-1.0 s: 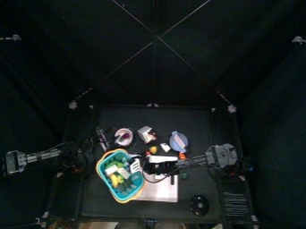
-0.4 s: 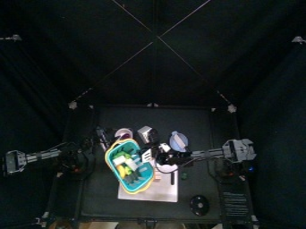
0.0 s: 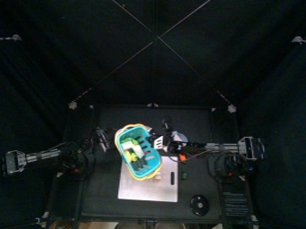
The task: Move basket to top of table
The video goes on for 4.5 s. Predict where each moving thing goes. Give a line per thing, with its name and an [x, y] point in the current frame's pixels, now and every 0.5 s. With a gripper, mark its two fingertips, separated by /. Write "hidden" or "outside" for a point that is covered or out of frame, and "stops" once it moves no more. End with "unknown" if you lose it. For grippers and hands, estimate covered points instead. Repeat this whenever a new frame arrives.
teal basket with orange handles: [139, 152] [153, 133] [161, 118] [163, 116] [165, 115] [167, 117] [165, 122] [166, 124] stops
blue bowl holding a box: [179, 142] [179, 142] [179, 142] [179, 142] [179, 142] [179, 143] [180, 143] [181, 145] [183, 146] [184, 147]
robot's right gripper: [149, 135]/[152, 134] [165, 118]/[167, 118] [172, 107]/[174, 107] [176, 103]/[179, 104] [173, 106]/[177, 107] [175, 111]/[178, 112] [173, 115]/[176, 116] [174, 118]/[177, 118] [177, 119]/[180, 120] [175, 118]/[182, 120]

